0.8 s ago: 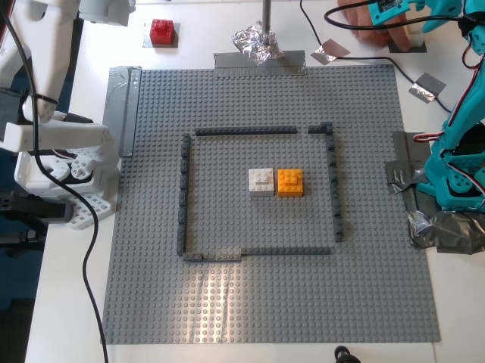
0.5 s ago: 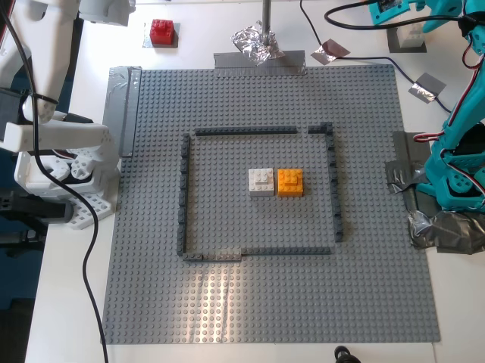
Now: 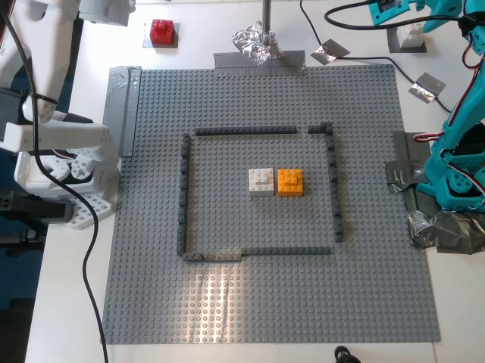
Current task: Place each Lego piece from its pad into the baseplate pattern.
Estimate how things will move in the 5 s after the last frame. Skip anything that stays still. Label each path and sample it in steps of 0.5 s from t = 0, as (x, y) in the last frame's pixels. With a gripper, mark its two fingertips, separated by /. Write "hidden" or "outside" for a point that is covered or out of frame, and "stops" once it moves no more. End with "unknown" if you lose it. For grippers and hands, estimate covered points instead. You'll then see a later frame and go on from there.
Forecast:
red Lego brick: (162, 32) (162, 32) (162, 32) (162, 32) (162, 32) (162, 32) (162, 31) (162, 31) (162, 31) (174, 32) (183, 93)
white Lego brick: (410, 35) (410, 35) (410, 35) (410, 35) (410, 36) (410, 37) (401, 39) (365, 45) hidden (322, 156) (323, 167)
left gripper: outside outside outside outside (154, 12)/(163, 1) (157, 25)/(165, 7) (161, 30)/(167, 17) (162, 31)/(167, 21) (162, 32)/(167, 22) (172, 33)/(178, 23) (182, 95)/(184, 84)
right gripper: (424, 32)/(418, 10) (421, 33)/(416, 13) (419, 35)/(414, 16) (416, 38)/(412, 21) (414, 38)/(411, 24) (413, 38)/(410, 26) (402, 40)/(399, 29) (370, 46)/(362, 37) (339, 93)/(332, 84) (326, 146)/(323, 136) (324, 168)/(323, 158)

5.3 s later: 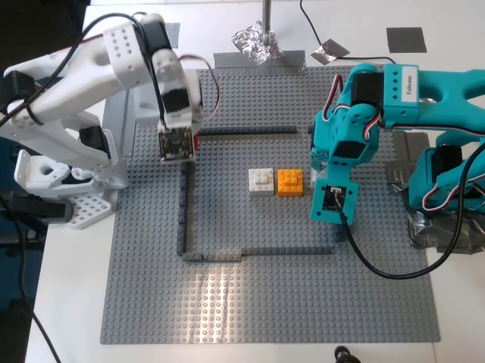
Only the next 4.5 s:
red Lego brick: (186, 138) (223, 175) (234, 182) (236, 184) (236, 185) (233, 184) (228, 183) stops
left gripper: (186, 141)/(186, 131) (222, 178)/(224, 168) (233, 185)/(234, 174) (234, 187)/(236, 176) (232, 188)/(237, 171) (224, 154)/(237, 133) (214, 97)/(238, 74) outside outside outside
right gripper: (324, 177)/(324, 166) (322, 180)/(321, 169) (319, 182)/(318, 171) (316, 183)/(315, 172) (316, 183)/(315, 168) (314, 166)/(311, 149) (311, 139)/(305, 122) (348, 97)/(343, 80) (385, 55)/(382, 38) (408, 30)/(405, 13)

